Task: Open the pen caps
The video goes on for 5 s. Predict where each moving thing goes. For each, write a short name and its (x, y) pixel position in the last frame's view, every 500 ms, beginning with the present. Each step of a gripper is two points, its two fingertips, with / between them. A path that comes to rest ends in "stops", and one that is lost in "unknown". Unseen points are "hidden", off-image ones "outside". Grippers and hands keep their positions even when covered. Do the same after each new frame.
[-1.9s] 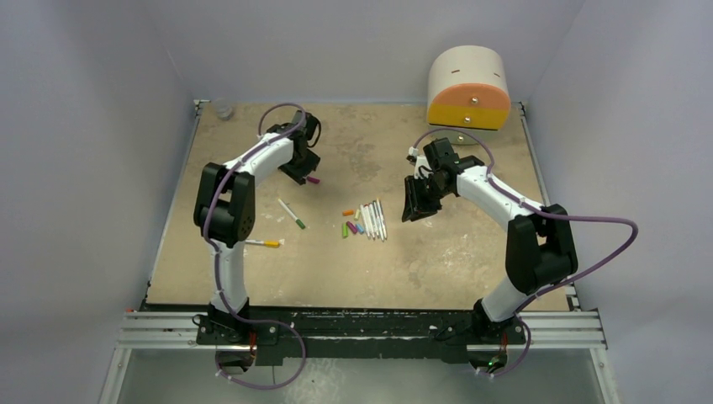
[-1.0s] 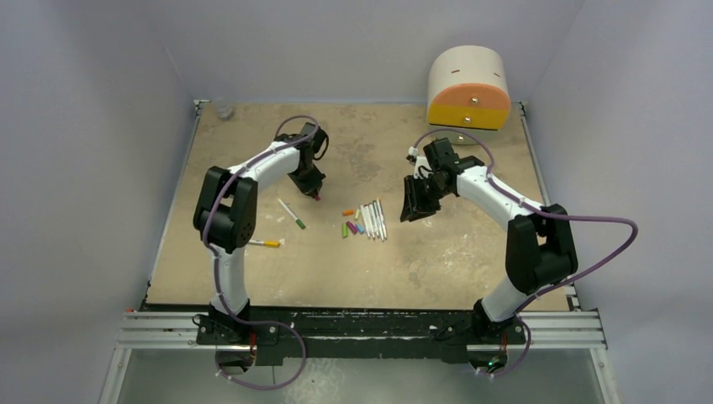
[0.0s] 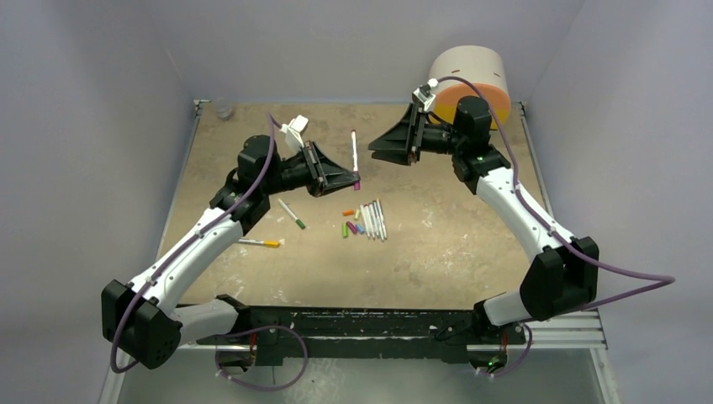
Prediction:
thin white pen body: (355, 153) (358, 153) (361, 152) (364, 153) (365, 163) (373, 167) (382, 170) (386, 175) (388, 193) (386, 190) (382, 185)
magenta pen cap: (356, 182) (361, 182) (365, 183) (369, 184) (371, 192) (374, 194) (377, 196) (375, 199) (375, 216) (376, 212) (376, 207)
robot's left gripper: (358, 178)/(359, 177) (364, 180)/(365, 179) (367, 178)/(368, 178) (370, 179)/(371, 178) (371, 189)/(372, 188) (375, 191)/(376, 190) (380, 195)/(381, 194) (376, 198)/(377, 197) (375, 217)/(376, 216) (377, 210)/(378, 210) (376, 203)/(377, 202)
robot's right gripper: (370, 145)/(372, 153) (365, 154)/(368, 161) (358, 169)/(361, 173) (361, 172)/(362, 172) (363, 182)/(364, 183) (369, 180)/(370, 180) (379, 181)/(380, 182) (385, 182)/(385, 183) (398, 164)/(401, 171) (390, 172)/(394, 179) (380, 181)/(385, 188)

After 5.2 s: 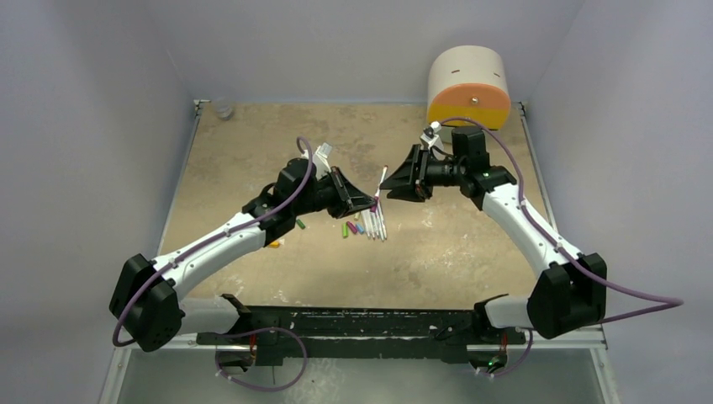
thin white pen body: (381, 183) (383, 183) (383, 181) (385, 179) (389, 177) (398, 166) (398, 217) (396, 221) (389, 224) (398, 224) (412, 222)
magenta pen cap: (374, 205) (375, 205) (378, 205) (378, 205) hidden (360, 248) hidden (332, 230) stops
robot's left gripper: (374, 203)/(375, 202) (375, 202)/(376, 201) (377, 205)/(380, 202) (384, 205)/(385, 204) (383, 231)/(384, 230) (363, 254)/(365, 254) (344, 240)/(346, 239) (331, 230)/(333, 230) stops
robot's right gripper: (381, 186)/(387, 193) (378, 183)/(383, 190) (378, 181)/(378, 181) (378, 180)/(378, 180) (385, 173)/(385, 173) (396, 160)/(396, 160) (397, 209)/(397, 209) (394, 214)/(394, 214) (385, 218)/(387, 218) (383, 216)/(389, 216) (396, 204)/(403, 204)

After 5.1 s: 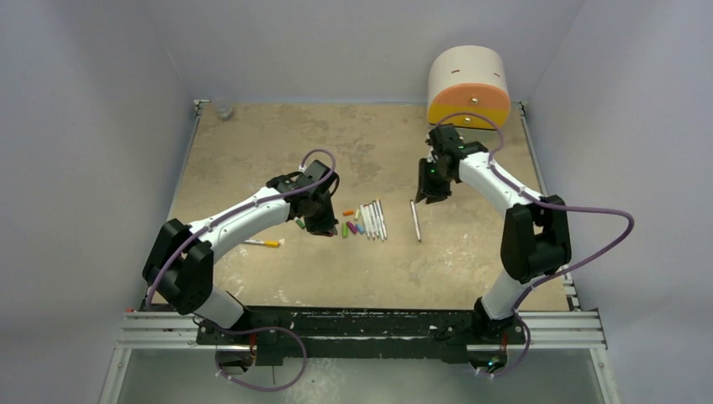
thin white pen body: (416, 221) (424, 221) (428, 220) (417, 219) (395, 218) (391, 219) stops
robot's left gripper: (333, 233)/(335, 232) (333, 233)/(335, 233) (332, 235)/(334, 234) (329, 236)/(331, 236) (327, 226)/(330, 226) (331, 227)/(333, 227) (332, 226)/(337, 226) (329, 227)/(337, 226) (317, 209)/(329, 207) (283, 210)/(294, 206) (292, 221)/(295, 219)
robot's right gripper: (416, 201)/(425, 202) (423, 215)/(436, 217) (422, 221)/(434, 223) (422, 220)/(423, 220) (396, 219)/(397, 219) (390, 222)/(391, 222) (388, 220)/(393, 220) (389, 222)/(395, 222) (384, 209)/(399, 209) (385, 201)/(398, 200) (392, 209)/(406, 206)

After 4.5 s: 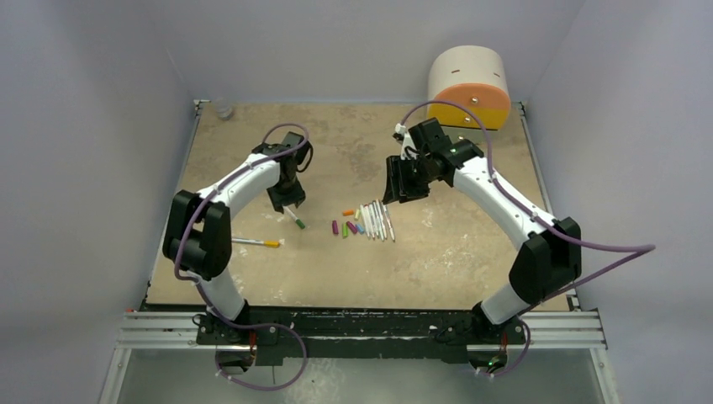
thick white marker body: (289, 211) hidden hidden hidden (361, 198) (359, 195) (358, 192) (356, 188) (355, 186) (356, 180) (362, 180)
dark green marker cap: (301, 224) (297, 225) (326, 228) (346, 223) (362, 220) (362, 218) (362, 216) (361, 212) (358, 209) hidden hidden
robot's left gripper: (284, 211)/(295, 206) (293, 221)/(295, 219) (324, 221)/(326, 221) (356, 215)/(357, 214) (363, 210)/(364, 209) (365, 207)/(366, 206) (368, 206)/(369, 203) (367, 206)/(371, 200) (366, 203)/(368, 201) (364, 206)/(367, 203) (363, 207)/(364, 206)
robot's right gripper: (385, 201)/(399, 200) (393, 210)/(406, 207) (381, 210)/(394, 209) (355, 179)/(363, 184) (356, 180)/(364, 186) (360, 187)/(366, 191) (359, 190)/(359, 190) (354, 186)/(354, 186) (352, 184)/(352, 184) (356, 177)/(356, 177) (356, 177)/(356, 177)

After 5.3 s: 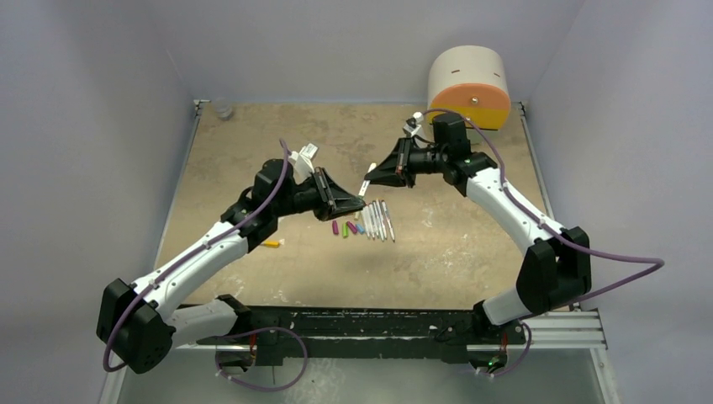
thick white marker body: (367, 181) (409, 148) (418, 155) (410, 195) (405, 212) (400, 219) (397, 221) (396, 221) (406, 220) (419, 218) (426, 218)
robot's left gripper: (363, 207)/(364, 206) (359, 218)/(360, 217) (350, 229)/(352, 227) (344, 232)/(346, 231) stops
robot's right gripper: (369, 177)/(369, 177) (410, 143)/(410, 143) (423, 150)/(423, 150) (411, 189)/(411, 189) (404, 208)/(404, 208) (399, 212)/(399, 212) (396, 213)/(396, 213) (393, 214)/(395, 213) (388, 214)/(395, 212) (395, 199)/(407, 198) (428, 193)/(443, 195)

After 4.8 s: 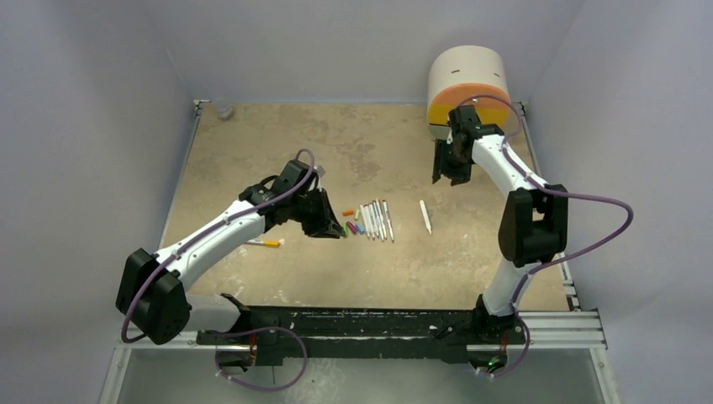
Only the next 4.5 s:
robot's left gripper: (342, 234)/(344, 234) (336, 234)/(338, 233) (317, 229)/(319, 229) (324, 218)/(326, 218) (323, 221)/(328, 221) (322, 217)/(335, 216) (322, 201)/(341, 197) (321, 199)/(340, 190) (318, 203)/(337, 192) (288, 225)/(306, 209)
robot's right gripper: (434, 182)/(449, 184) (428, 206)/(443, 207) (429, 201)/(445, 203) (429, 203)/(445, 204) (427, 206)/(443, 207) (426, 206)/(442, 208) (415, 195)/(430, 196) (410, 215)/(424, 216) (403, 219)/(417, 217) (398, 210)/(412, 209)

